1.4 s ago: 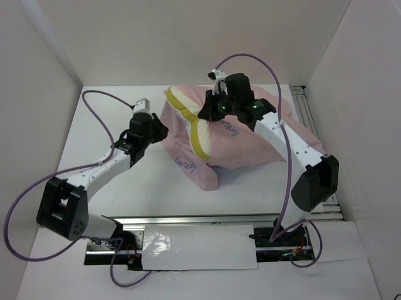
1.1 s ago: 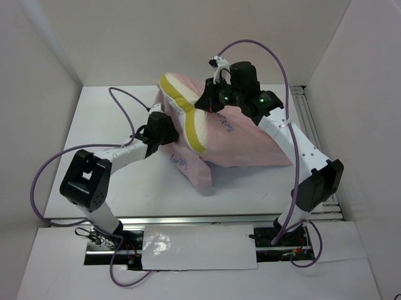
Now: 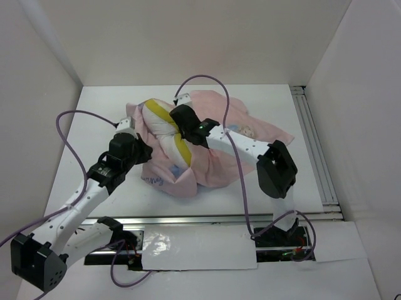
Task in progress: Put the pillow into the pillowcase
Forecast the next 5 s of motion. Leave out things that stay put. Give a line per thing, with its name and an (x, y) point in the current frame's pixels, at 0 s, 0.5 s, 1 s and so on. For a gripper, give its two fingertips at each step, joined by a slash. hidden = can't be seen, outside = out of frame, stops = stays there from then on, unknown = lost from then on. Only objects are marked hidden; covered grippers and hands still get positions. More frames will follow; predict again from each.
white pillow with yellow band: (197, 132) (194, 134) (190, 136) (189, 137) (192, 135) (195, 133) (196, 133) (197, 132) (199, 131) (200, 129) (202, 127)
robot's left gripper: (150, 148)/(150, 148) (150, 152)/(150, 152) (152, 151)/(152, 151) (150, 151)/(150, 151) (142, 160)/(142, 160) (142, 173)/(143, 173) (140, 175)/(147, 171) (150, 166)/(161, 162) (149, 178)/(157, 175) (143, 173)/(143, 173) (155, 160)/(165, 157)
robot's right gripper: (190, 130)/(190, 130) (169, 140)/(182, 130) (157, 142)/(164, 130) (149, 150)/(159, 137) (160, 142)/(160, 142) (169, 138)/(169, 137) (170, 146)/(170, 146) (168, 147)/(168, 147) (171, 145)/(171, 145) (177, 139)/(177, 139) (177, 139)/(177, 139)

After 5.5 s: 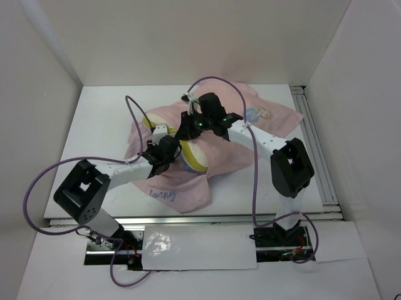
white pillow with yellow band: (203, 126) (209, 122) (209, 122) (202, 127) (193, 126) (186, 123) (181, 128) (179, 131) (183, 131) (196, 134) (207, 138)
pink and blue Elsa pillowcase: (207, 141) (214, 136) (215, 135) (208, 140) (199, 139) (191, 137) (188, 145) (183, 149) (186, 149) (198, 151) (208, 152)
robot's left gripper: (157, 155)/(168, 154) (164, 148)/(172, 146) (167, 148)/(167, 148) (156, 140)/(156, 140) (152, 146)/(152, 146) (141, 154)/(141, 154) (139, 152)/(139, 152) (136, 154)/(136, 154) (131, 160)/(131, 160) (132, 139)/(132, 139) (145, 126)/(145, 126)
robot's right gripper: (175, 138)/(175, 138) (179, 133)/(179, 133) (182, 132)/(183, 132) (175, 142)/(175, 142) (169, 148)/(169, 148) (169, 151)/(170, 151) (163, 151)/(169, 140) (138, 135)/(140, 119) (138, 152)/(138, 152) (163, 128)/(163, 128) (157, 142)/(157, 142)

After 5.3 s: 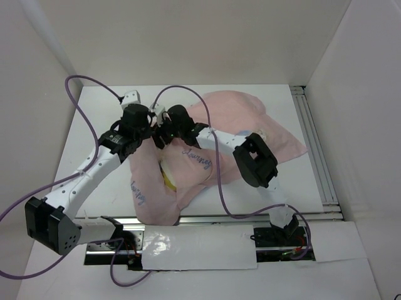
white pillow with yellow band: (207, 138) (208, 140) (205, 142) (204, 144) (200, 137) (189, 117) (178, 109) stops
pink and blue Elsa pillowcase: (207, 152) (207, 152) (204, 154) (202, 155) (200, 151) (194, 136) (182, 128) (179, 129) stops
robot's left gripper: (147, 127)/(147, 127) (140, 133)/(140, 133) (140, 137)/(140, 137) (140, 139)/(140, 139) (133, 144)/(133, 144) (134, 141)/(134, 141) (133, 138)/(133, 138) (127, 156)/(146, 144) (141, 169)/(159, 158) (146, 170)/(150, 167) (151, 160)/(151, 160)
robot's right gripper: (151, 143)/(158, 133) (174, 151)/(185, 137) (169, 183)/(176, 167) (161, 188)/(175, 171) (167, 182)/(178, 171) (185, 142)/(185, 142) (165, 142)/(165, 142) (165, 141)/(165, 141) (165, 141)/(165, 141) (165, 141)/(165, 141) (164, 138)/(164, 138)

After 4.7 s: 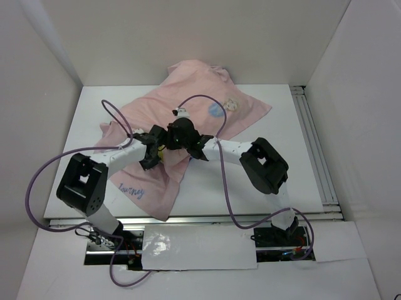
pink and blue Elsa pillowcase: (177, 130) (178, 127) (179, 131) (179, 142) (178, 142) (177, 143) (176, 143) (176, 142) (190, 130) (197, 126) (197, 131)
robot's left gripper: (149, 167)/(149, 167) (150, 161)/(150, 161) (152, 155)/(152, 155) (135, 163)/(155, 156) (131, 163)/(150, 154) (132, 159)/(148, 150) (125, 160)/(143, 149) (130, 150)/(147, 140) (142, 135)/(158, 130) (157, 115)/(174, 112) (109, 162)/(124, 149)
robot's right gripper: (165, 141)/(165, 141) (162, 134)/(162, 134) (155, 153)/(157, 153) (162, 143)/(176, 134) (163, 160)/(172, 149) (163, 164)/(164, 163) (170, 155)/(170, 155) (203, 102)/(203, 102) (211, 105)/(211, 105) (234, 117)/(242, 119) (247, 111)/(262, 116)

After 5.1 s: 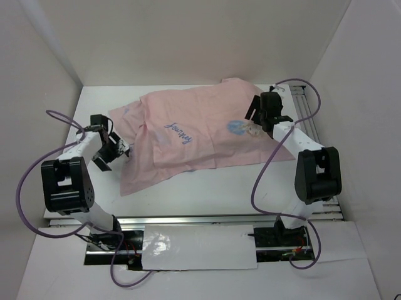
pink and blue Elsa pillowcase: (197, 131) (197, 131) (195, 131) (187, 130) (182, 130) (182, 130) (182, 130) (182, 130) (182, 129) (181, 129) (180, 123)
robot's left gripper: (111, 169)/(126, 156) (115, 153)/(128, 142) (129, 130)/(129, 130) (101, 119)/(102, 118) (91, 145)/(105, 131) (105, 199)/(115, 181) (104, 189)/(111, 173) (109, 174)/(109, 174) (106, 171)/(106, 171) (105, 171)/(105, 171) (99, 152)/(99, 152)
robot's right gripper: (249, 114)/(264, 120) (250, 121)/(264, 126) (252, 121)/(267, 127) (259, 121)/(274, 128) (268, 128)/(284, 138) (273, 139)/(286, 153) (274, 138)/(288, 153) (272, 147)/(285, 161) (269, 144)/(280, 157) (264, 143)/(266, 145) (272, 119)/(272, 119)

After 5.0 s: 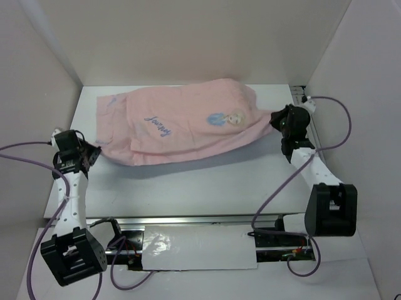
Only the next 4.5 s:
pink and blue Elsa pillowcase: (180, 122) (197, 91) (227, 103) (228, 94) (230, 95) (212, 99) (199, 159) (189, 161) (186, 156) (186, 156)
robot's left gripper: (98, 149)/(98, 149) (49, 84)/(49, 84) (65, 90)/(65, 90) (75, 112)/(75, 112) (85, 101)/(85, 101) outside (37, 93)/(37, 93) (90, 110)/(94, 106) (91, 109)/(105, 96) (119, 122)/(138, 112)
robot's right gripper: (274, 114)/(274, 114) (328, 7)/(328, 7) outside outside outside outside (349, 50)/(349, 50) (297, 92)/(312, 103) (272, 82)/(290, 90) (277, 93)/(296, 101)

